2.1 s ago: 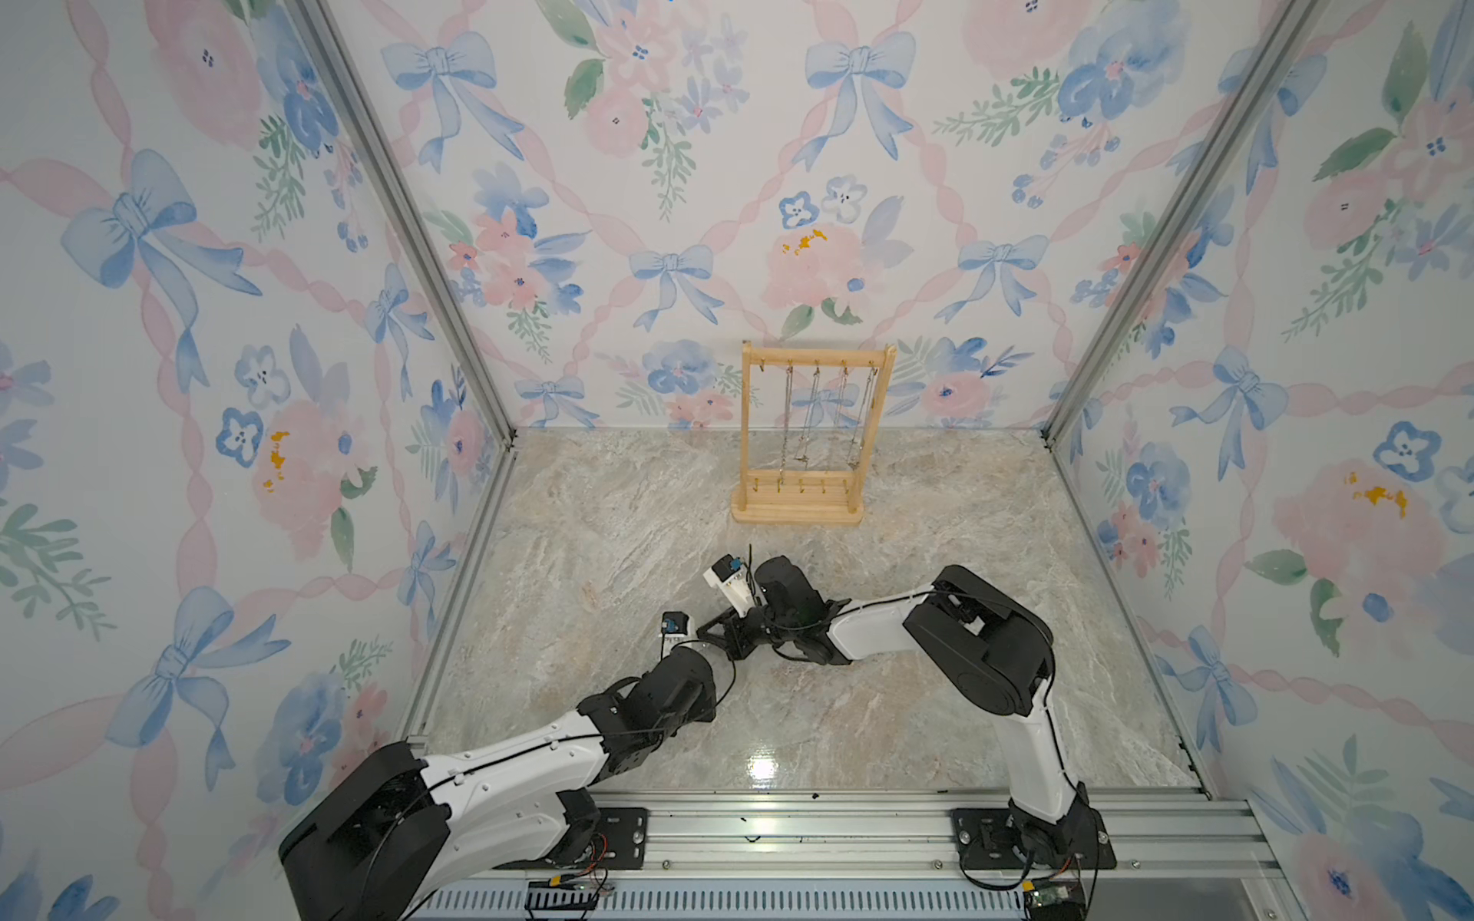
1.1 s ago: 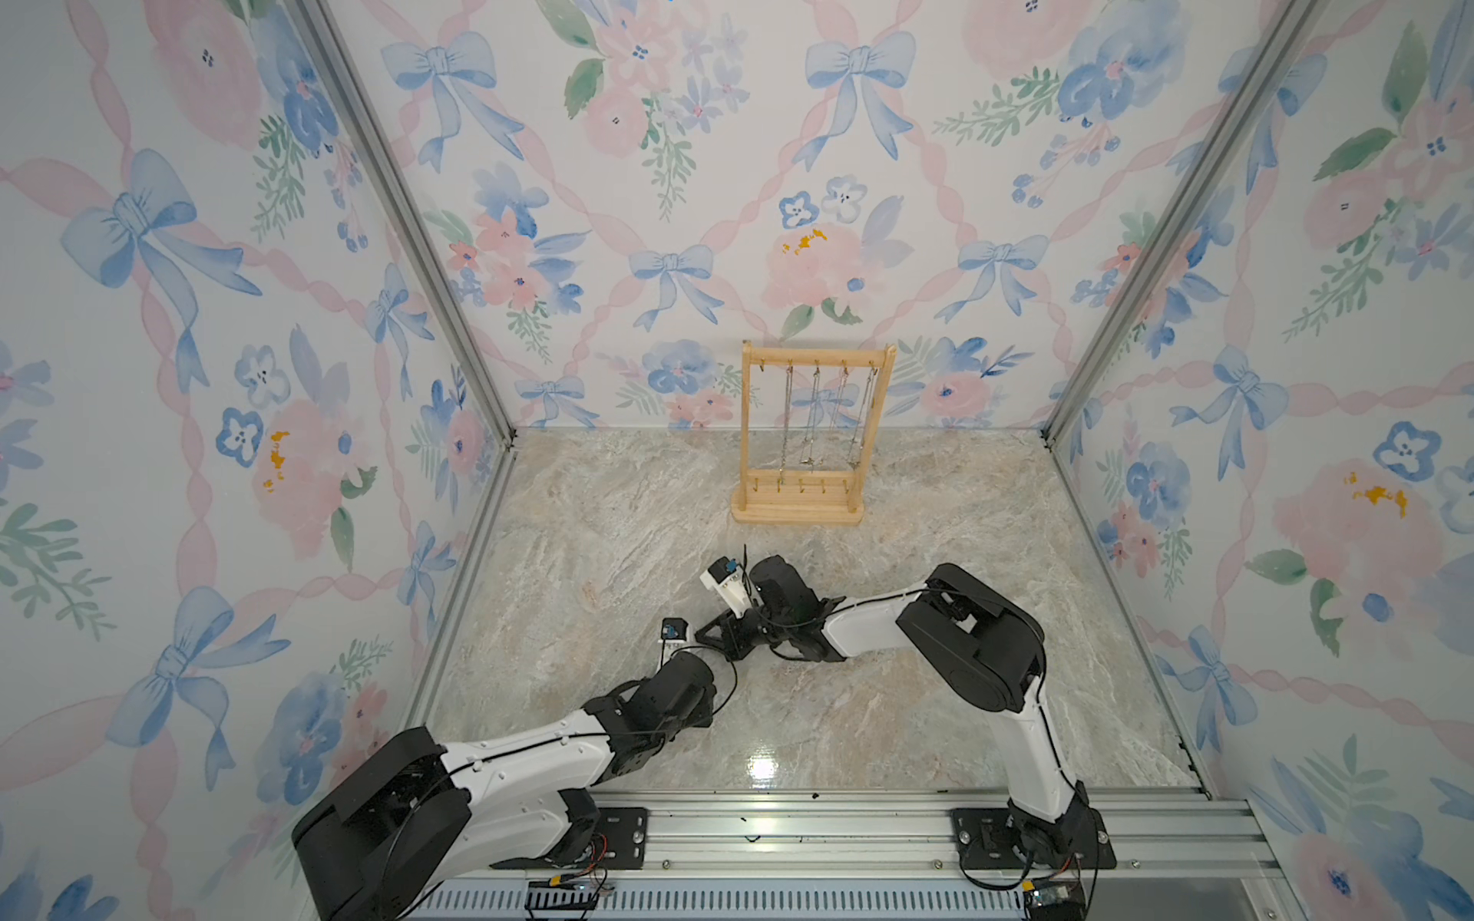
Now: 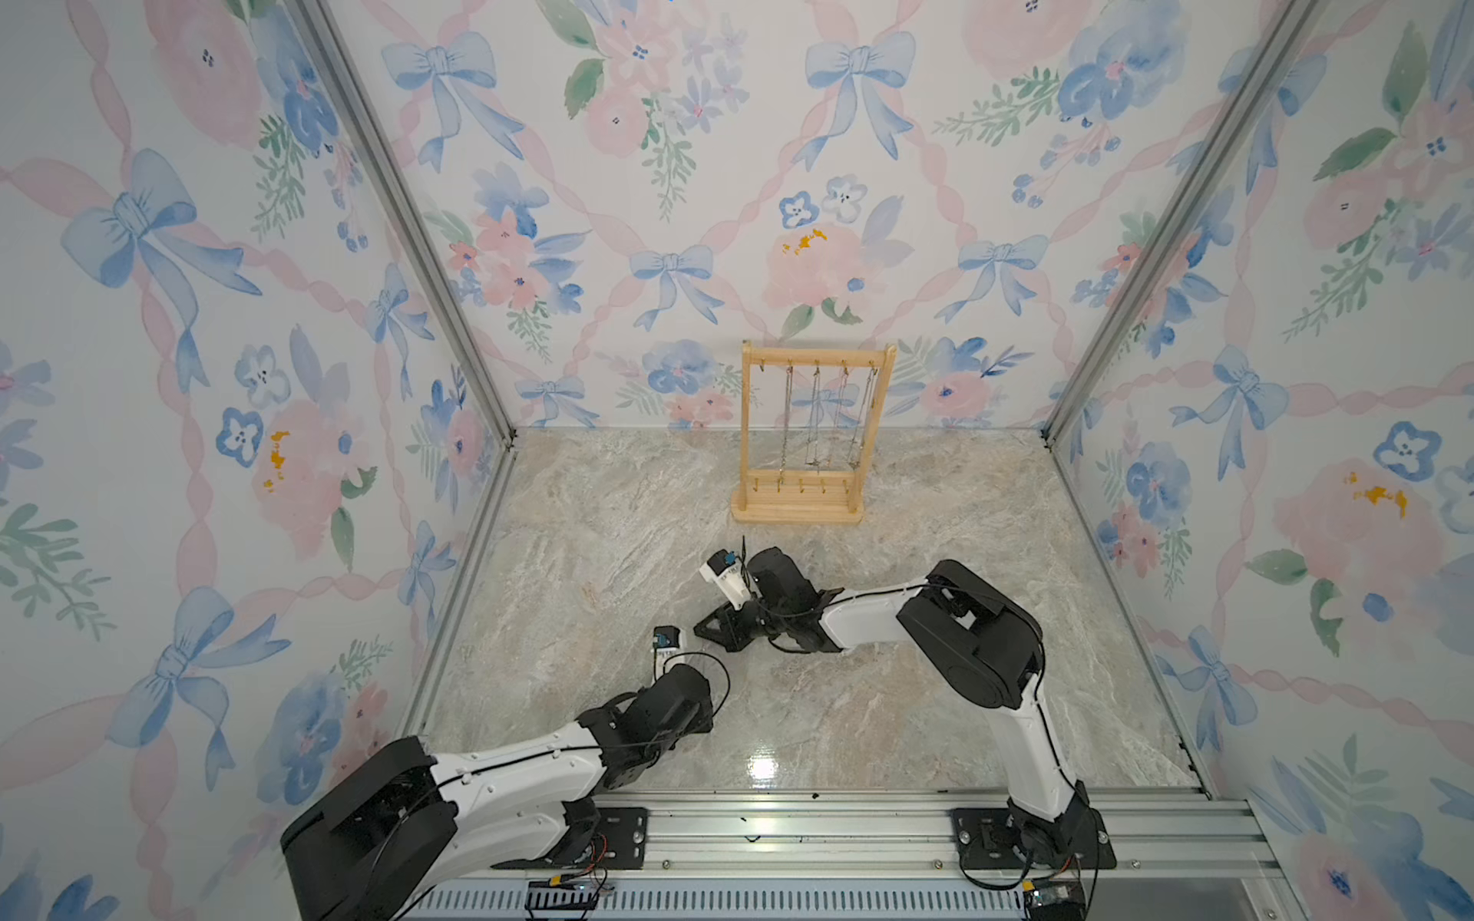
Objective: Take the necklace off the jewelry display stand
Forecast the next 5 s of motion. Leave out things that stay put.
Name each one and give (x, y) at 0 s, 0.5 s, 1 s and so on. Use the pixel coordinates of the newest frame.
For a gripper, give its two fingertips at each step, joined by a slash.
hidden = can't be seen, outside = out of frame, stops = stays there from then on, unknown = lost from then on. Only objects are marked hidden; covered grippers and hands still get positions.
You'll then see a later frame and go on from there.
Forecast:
robot's left gripper: (698, 686)/(699, 686) (698, 687)/(699, 686) (697, 686)/(698, 686) (687, 690)/(688, 690) (691, 658)/(706, 658) (700, 599)/(749, 602) (729, 590)/(786, 602) (712, 589)/(767, 598) stops
robot's right gripper: (695, 630)/(699, 627) (693, 627)/(700, 622) (701, 616)/(710, 611) (704, 615)/(714, 610) (724, 608)/(735, 602) (803, 541)/(828, 531) (870, 526)/(917, 517) (853, 478)/(881, 475) (779, 422)/(803, 423) (771, 398)/(792, 397) (780, 390)/(799, 391)

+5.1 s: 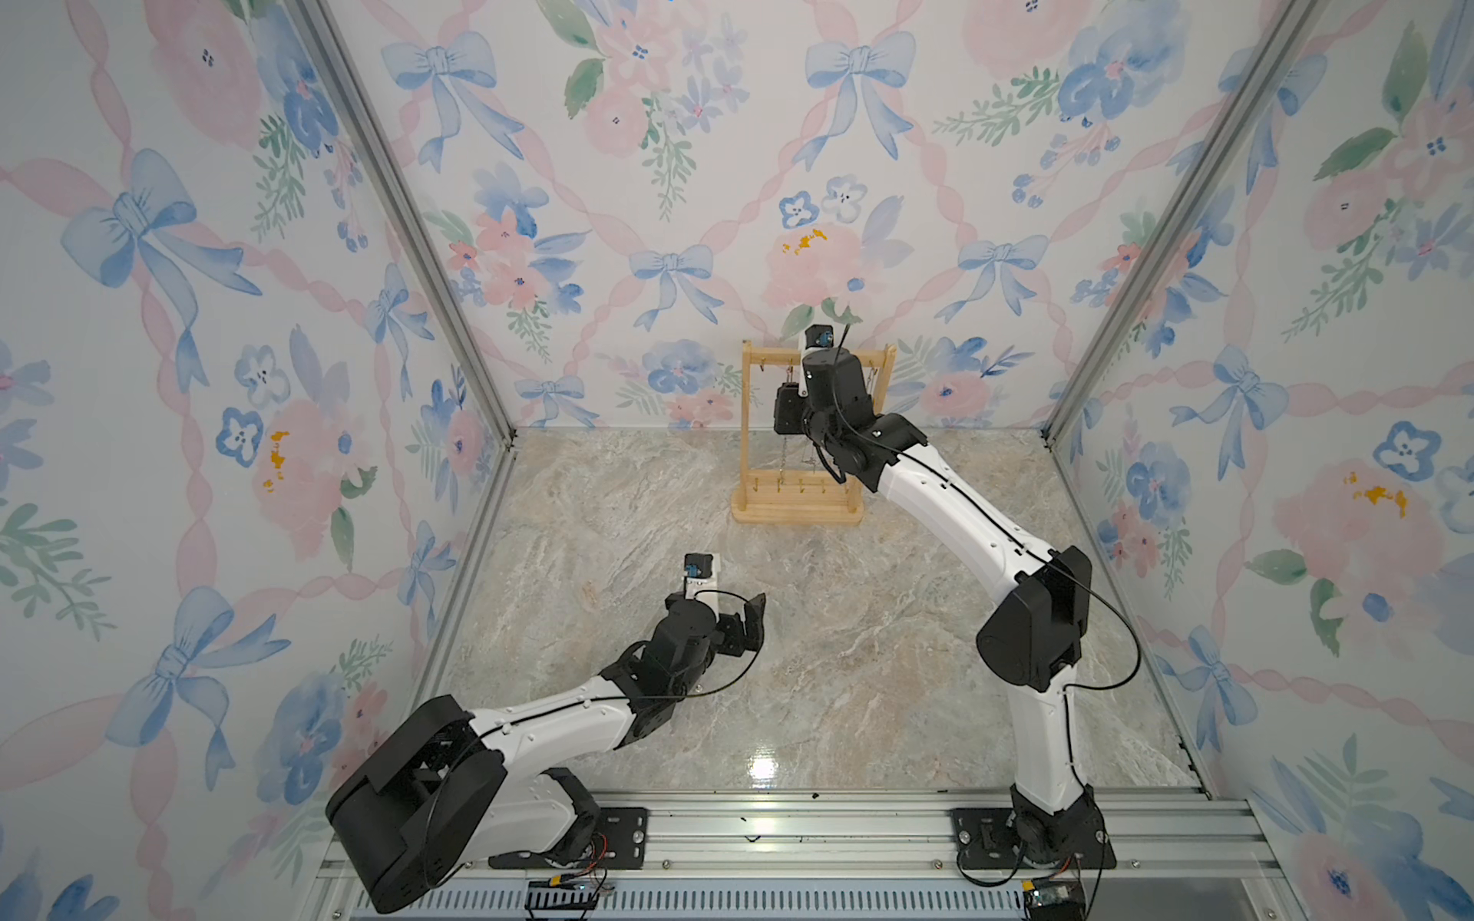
thick chain necklace: (785, 426) (785, 426) (784, 426) (783, 425) (783, 422) (786, 423) (793, 437) (801, 460) (805, 516) (793, 569) (781, 590)
robot's left gripper: (709, 589)/(764, 597) (710, 591)/(764, 599) (712, 593)/(766, 602) (713, 593)/(766, 602) (713, 593)/(766, 602) (713, 594)/(766, 603) (713, 594)/(767, 603) (707, 585)/(762, 594) (710, 578)/(766, 597) (737, 580)/(787, 616) (759, 572)/(807, 607)
robot's right gripper: (780, 390)/(799, 390) (783, 382)/(796, 383) (786, 382)/(790, 382) (783, 385)/(784, 385) (785, 377)/(786, 377) (785, 381)/(786, 381) (794, 371)/(795, 370) (801, 403)/(802, 403) (806, 466)/(807, 465) (788, 522)/(789, 522) (780, 540)/(780, 539)

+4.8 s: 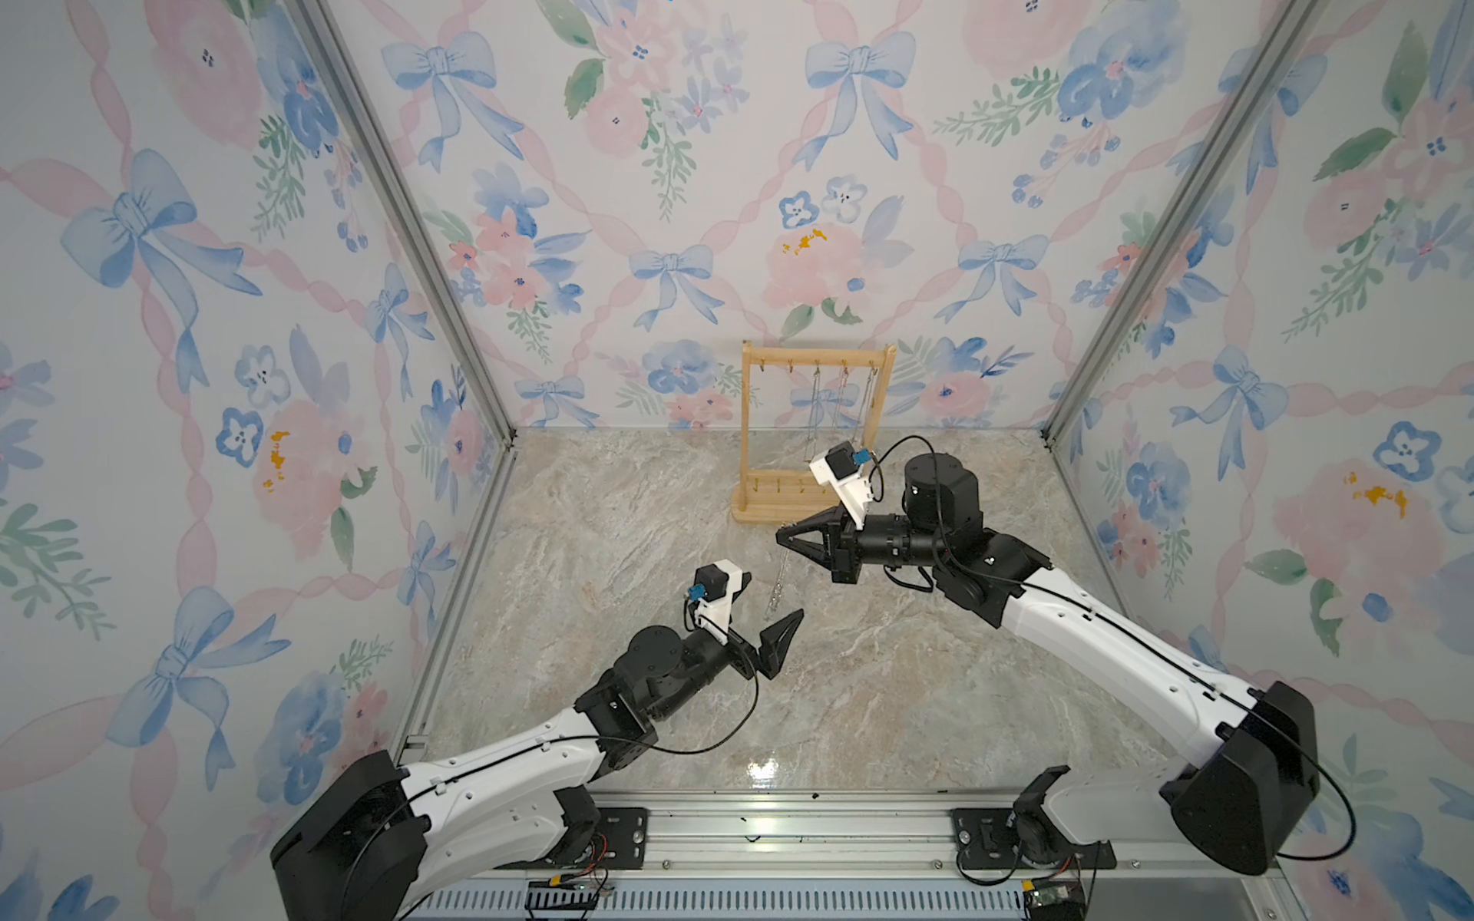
thick chain necklace: (776, 589) (788, 591) (792, 595) (794, 605) (786, 630) (770, 662) (757, 688) (754, 683) stops
robot's left gripper: (752, 576)/(802, 613) (759, 564)/(809, 596) (797, 570)/(820, 589) (818, 596)/(820, 598) (806, 636)/(807, 638) (785, 694)/(787, 695) (767, 715)/(769, 716) (767, 705)/(768, 705) (768, 689)/(770, 689) (754, 687)/(756, 687) (749, 684)/(757, 686)
robot's right gripper: (777, 537)/(778, 537) (787, 541)/(787, 540) (789, 544)/(789, 544) (794, 557)/(794, 557) (789, 583)/(789, 582) (779, 624)/(779, 624) (754, 639)/(754, 638) (748, 631)/(749, 630) (753, 619)/(753, 619) stops

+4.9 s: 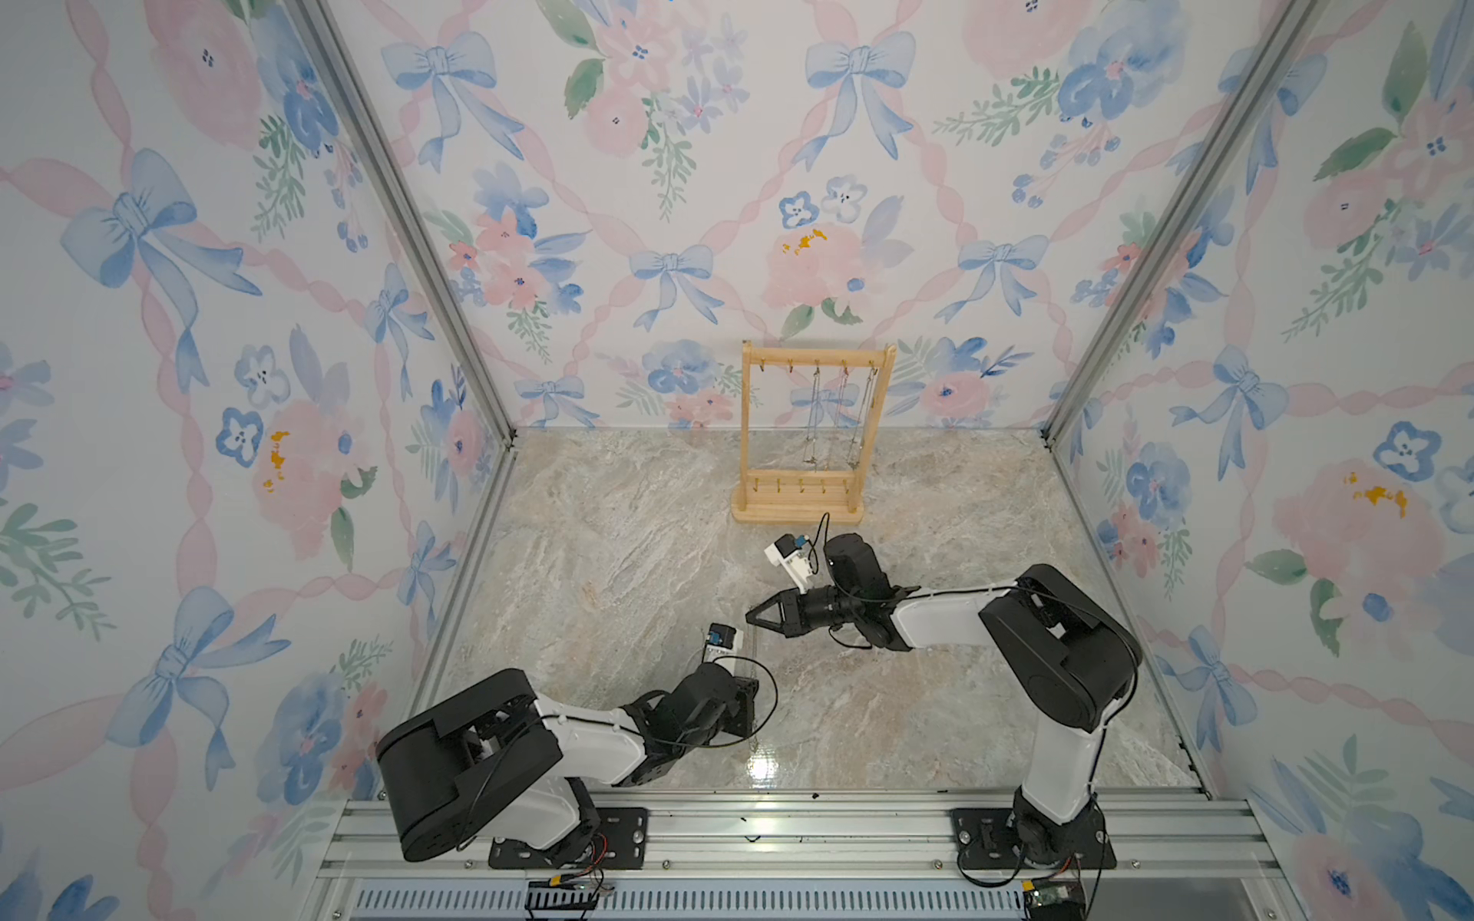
robot's right gripper: (748, 617)/(748, 617) (749, 618)/(750, 618) (750, 619)/(751, 619) (752, 618)/(752, 618) (752, 618)/(753, 618) (752, 615)/(752, 615) (751, 612)/(751, 612) (752, 609)/(753, 609) (750, 605)/(751, 605) (751, 591)/(755, 592) (750, 588)/(756, 589)

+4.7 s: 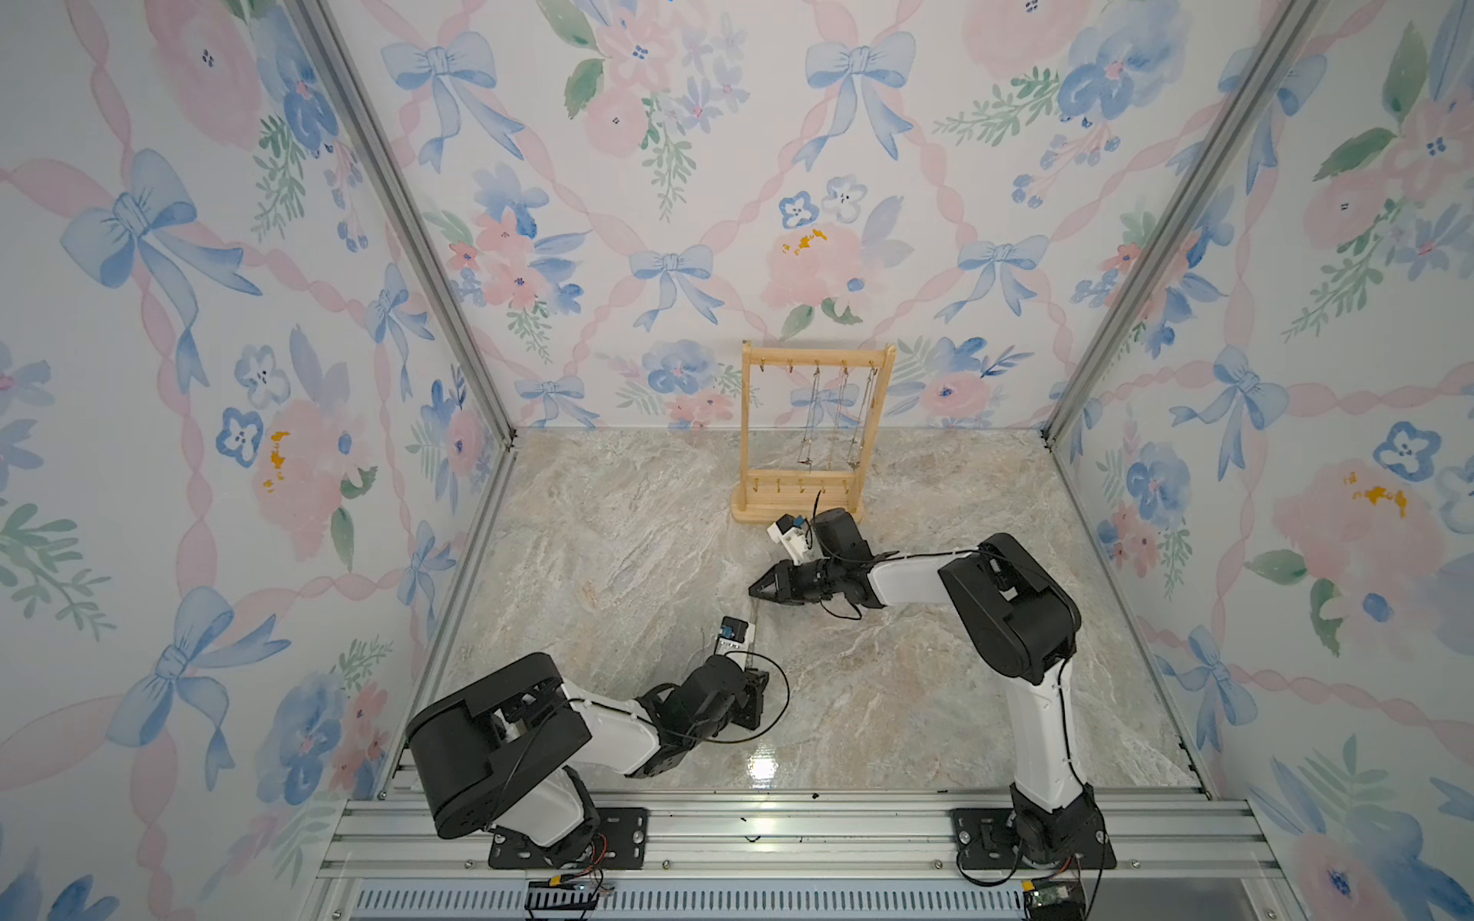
robot's left gripper: (757, 676)/(768, 679) (757, 678)/(766, 681) (756, 686)/(765, 689) (756, 687)/(767, 690) (760, 683)/(775, 688) (752, 682)/(770, 688) (764, 635)/(792, 648) (760, 527)/(817, 550) (749, 540)/(805, 554) (730, 538)/(785, 550) (702, 521)/(758, 526)
robot's right gripper: (750, 590)/(755, 591) (750, 587)/(758, 587) (752, 582)/(762, 582) (757, 576)/(768, 575) (761, 559)/(772, 559) (795, 568)/(808, 566) (854, 573)/(873, 570) (880, 561)/(902, 557) (865, 571)/(889, 561) (862, 575)/(883, 563) (847, 480)/(866, 473)

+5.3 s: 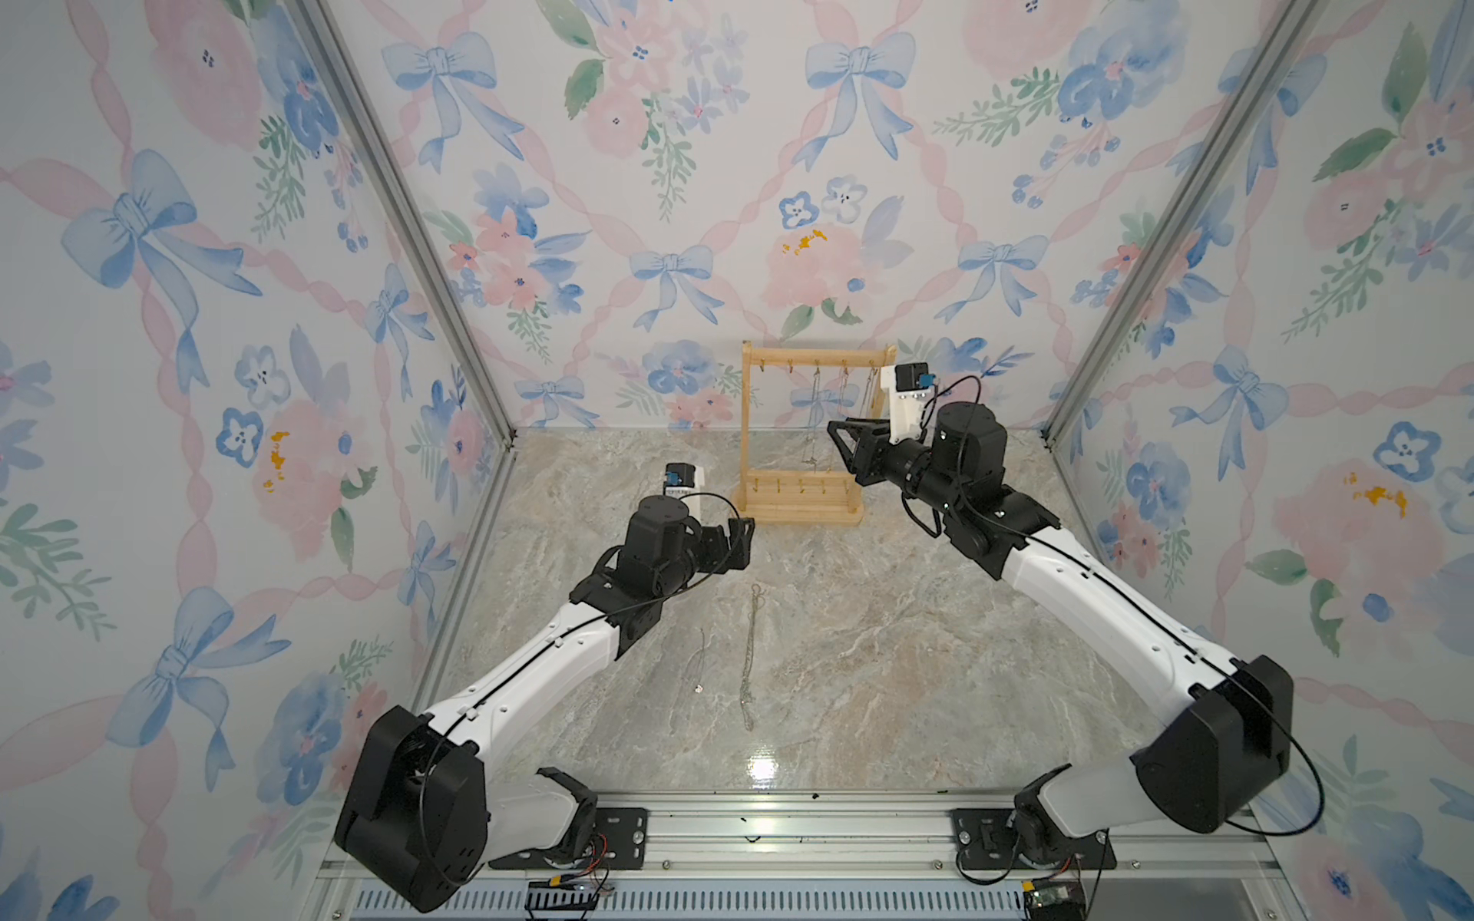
thin silver necklace: (811, 417) (811, 417) (811, 417) (811, 417) (811, 417) (810, 417) (809, 416) (811, 412) (813, 408) (828, 446) (877, 532)
robot's right gripper: (831, 424)/(847, 422) (812, 403)/(823, 403) (806, 391)/(819, 391) (803, 383)/(814, 383) (806, 387)/(810, 387) (807, 388)/(809, 388) (804, 387)/(805, 387) (809, 378)/(810, 377) (814, 357)/(815, 357) (833, 388)/(834, 387) (875, 492)/(876, 491)

